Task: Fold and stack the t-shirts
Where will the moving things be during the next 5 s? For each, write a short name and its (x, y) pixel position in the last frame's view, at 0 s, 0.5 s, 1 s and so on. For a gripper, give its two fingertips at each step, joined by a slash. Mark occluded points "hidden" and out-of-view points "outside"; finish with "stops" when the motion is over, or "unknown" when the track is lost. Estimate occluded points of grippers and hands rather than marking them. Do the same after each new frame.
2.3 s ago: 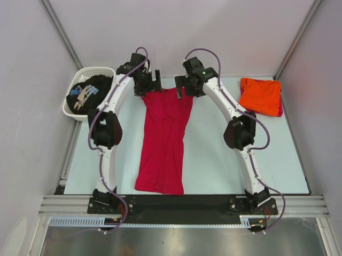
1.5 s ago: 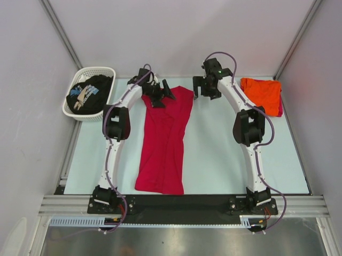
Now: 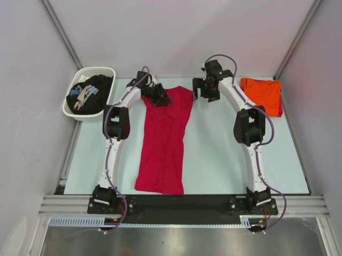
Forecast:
robot's left gripper: (170, 105)/(173, 102) (172, 105)/(172, 105) (162, 95)/(162, 95) (156, 103)/(166, 95) (146, 96)/(156, 88) (142, 97)/(151, 88) (149, 98)/(152, 94) (154, 92)/(154, 92) (149, 97)/(157, 88) (149, 81)/(157, 73) (164, 91)/(171, 82)
robot's right gripper: (194, 101)/(208, 101) (194, 101)/(208, 101) (193, 102)/(207, 102) (191, 101)/(206, 102) (187, 99)/(199, 102) (187, 94)/(197, 99) (185, 98)/(186, 98) (182, 91)/(182, 91) (186, 89)/(199, 92) (187, 87)/(201, 91) (182, 87)/(194, 91)

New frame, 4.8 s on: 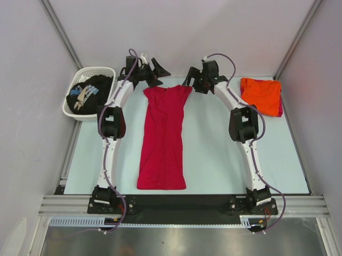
robot's left gripper: (163, 83)/(170, 74) (163, 90)/(170, 81) (167, 94)/(172, 87) (170, 93)/(170, 93) (160, 87)/(160, 87) (157, 92)/(162, 86) (147, 98)/(157, 90) (142, 145)/(153, 137) (139, 164)/(152, 158) (138, 180)/(152, 173) (139, 181)/(150, 176)
robot's right gripper: (183, 86)/(195, 90) (181, 88)/(194, 92) (182, 88)/(194, 93) (181, 87)/(191, 91) (178, 89)/(188, 94) (177, 90)/(186, 95) (185, 99)/(195, 105) (197, 137)/(206, 143) (194, 166)/(204, 169) (185, 187)/(195, 186) (177, 181)/(179, 181)

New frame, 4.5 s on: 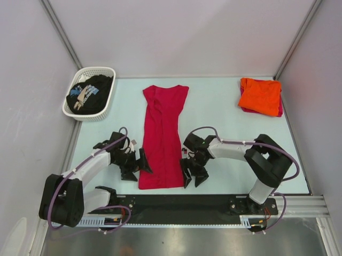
robot's left gripper: (138, 180)/(152, 173) (139, 181)/(150, 176) (144, 183)/(144, 183) (134, 169)/(150, 164) (150, 177)/(158, 175) (164, 186)/(172, 187) (170, 190)/(173, 190) (172, 183)/(172, 183) (160, 189)/(160, 189) (155, 174)/(172, 177) (134, 179)/(151, 174)
robot's right gripper: (185, 187)/(195, 186) (177, 181)/(179, 181) (178, 185)/(178, 185) (176, 182)/(189, 176) (183, 161)/(198, 156) (195, 152)/(211, 150) (198, 149)/(214, 147) (199, 151)/(215, 149) (196, 153)/(211, 151) (192, 154)/(207, 152) (190, 167)/(203, 168)

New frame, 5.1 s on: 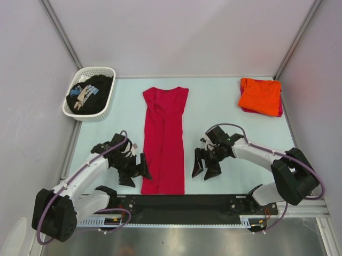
robot's left gripper: (136, 185)/(151, 179) (140, 191)/(152, 184) (147, 191)/(147, 191) (147, 191)/(147, 191) (147, 192)/(147, 192) (148, 192)/(148, 192) (147, 192)/(147, 192) (145, 191)/(149, 190) (140, 191)/(153, 187) (141, 191)/(152, 188) (147, 189)/(147, 189)
robot's right gripper: (192, 176)/(204, 178) (184, 179)/(192, 183) (181, 183)/(183, 185) (185, 185)/(190, 187) (187, 192)/(192, 194) (168, 193)/(171, 194) (179, 188)/(181, 189) (180, 190)/(183, 190) (179, 186)/(193, 185) (183, 186)/(196, 186) (185, 186)/(186, 185)

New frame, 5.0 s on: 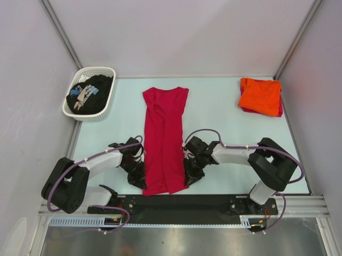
crimson t-shirt: (164, 139) (164, 138) (164, 130) (165, 125) (165, 122) stops
robot's left gripper: (147, 189)/(147, 189) (148, 186)/(148, 186) (152, 167)/(152, 167) (156, 153)/(156, 153) (147, 138)/(161, 135) (146, 129)/(162, 126) (150, 146)/(150, 146) (159, 147)/(159, 147) (162, 135)/(162, 135) (156, 127)/(156, 127) (156, 138)/(156, 138)
robot's right gripper: (185, 186)/(186, 185) (182, 182)/(182, 182) (175, 169)/(175, 169) (175, 148)/(175, 148) (174, 134)/(179, 133) (172, 130)/(187, 127) (184, 138)/(185, 138) (174, 138)/(174, 138) (170, 130)/(170, 130) (173, 132)/(173, 132) (173, 132)/(173, 132)

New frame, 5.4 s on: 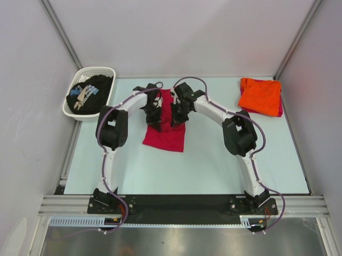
robot's left gripper: (160, 131)/(160, 131) (148, 122)/(162, 120) (138, 144)/(153, 139) (150, 138)/(151, 138) (149, 144)/(149, 144) (136, 156)/(152, 151) (139, 125)/(153, 124) (147, 131)/(163, 135) (150, 130)/(160, 133) (153, 130)/(153, 130) (140, 122)/(156, 128)
robot's right gripper: (172, 127)/(172, 127) (177, 120)/(177, 120) (193, 138)/(195, 139) (186, 140)/(188, 140) (183, 140)/(185, 141) (179, 138)/(181, 139) (174, 139)/(175, 139) stops

